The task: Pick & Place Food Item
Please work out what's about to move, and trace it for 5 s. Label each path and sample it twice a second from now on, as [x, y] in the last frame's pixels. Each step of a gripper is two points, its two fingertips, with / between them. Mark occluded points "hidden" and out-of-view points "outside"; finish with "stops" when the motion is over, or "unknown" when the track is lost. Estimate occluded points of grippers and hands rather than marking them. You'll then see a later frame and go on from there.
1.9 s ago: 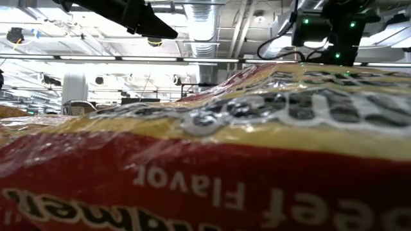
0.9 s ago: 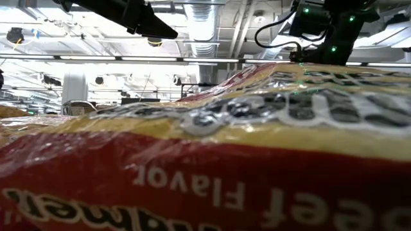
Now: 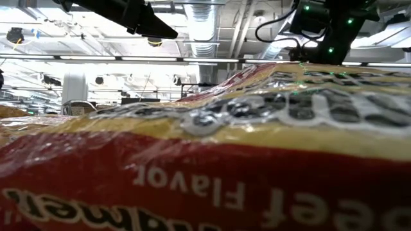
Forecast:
robot's right gripper: [304, 103]/[308, 99] [299, 90]/[305, 87] [292, 83]/[295, 80] [289, 103]/[284, 98] [266, 133]/[261, 125] [263, 127]/[261, 122] [271, 132]/[268, 126] [268, 130]/[265, 124] [266, 132]/[261, 121] [272, 149]/[265, 133] [269, 144]/[266, 135]

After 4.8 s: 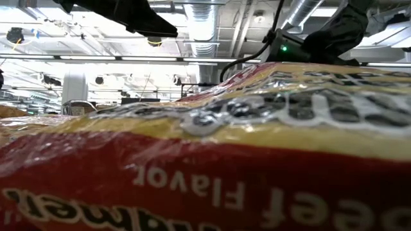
pale pink and yellow snack packet: hidden hidden hidden hidden [268, 59] [318, 63] [338, 74] hidden hidden hidden hidden
robot's right gripper: [271, 149]/[265, 134] [267, 139]/[267, 139] [262, 113]/[262, 113] [269, 80]/[269, 80] [288, 52]/[288, 52] [327, 57]/[327, 57] [341, 68]/[341, 68] [338, 81]/[338, 81] [336, 86]/[336, 86] [338, 99]/[338, 99] [324, 108]/[325, 108]

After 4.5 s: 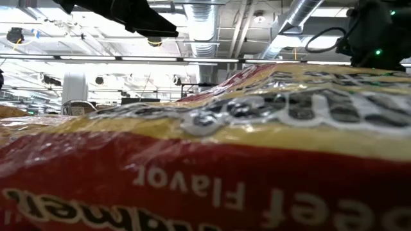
robot's right gripper: [338, 99]/[338, 99] [324, 108]/[325, 108] [319, 108]/[329, 105] [339, 98]/[349, 100] [326, 97]/[336, 102] [320, 114]/[329, 118] [322, 122]/[326, 123] [311, 104]/[311, 104] [314, 107]/[314, 107] [315, 116]/[315, 116] [312, 109]/[313, 109]

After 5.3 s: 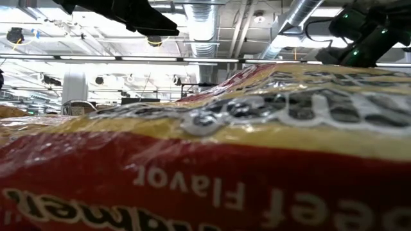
robot's left gripper: [178, 33]/[175, 28] [179, 32]/[175, 27] [179, 31]/[175, 27] [179, 32]/[175, 27] [178, 32]/[174, 28] [178, 34]/[174, 29] [178, 34]/[174, 29] [178, 34]/[174, 29] [190, 43]/[186, 41] stops
robot's right gripper: [311, 99]/[315, 102] [343, 105]/[344, 105] [347, 126]/[347, 126] [345, 135]/[345, 135] [335, 138]/[335, 138] [335, 137]/[335, 137] [350, 123]/[350, 123] [318, 80]/[318, 80] [309, 43]/[311, 46] [293, 47]/[292, 52] [280, 83]/[277, 80]

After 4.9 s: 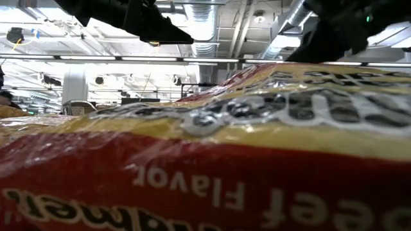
robot's right gripper: [281, 69]/[279, 69] [267, 106]/[264, 99] [266, 129]/[262, 120] [266, 139]/[262, 130] [261, 139]/[258, 131] [263, 146]/[259, 138] [262, 145]/[259, 138] [258, 144]/[256, 137] [259, 145]/[256, 138] [259, 149]/[256, 142] [259, 148]/[257, 142]

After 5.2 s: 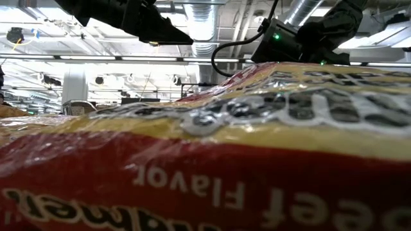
magenta and orange snack packet: hidden hidden hidden hidden hidden [293, 70] [330, 46] [380, 29] [398, 27] hidden hidden
robot's left gripper: [192, 42]/[188, 40] [192, 42]/[188, 40] [192, 42]/[188, 40] [192, 42]/[187, 41] [192, 43]/[187, 41] [192, 43]/[187, 41] [192, 43]/[187, 41] [192, 39]/[186, 34] [188, 23]/[176, 12] [187, 16]/[172, 2] [187, 16]/[172, 2]
robot's right gripper: [259, 148]/[257, 144] [258, 145]/[258, 145] [259, 143]/[259, 143] [261, 132]/[261, 132] [270, 85]/[270, 85] [301, 62]/[301, 62] [345, 36]/[345, 36] outside outside outside outside

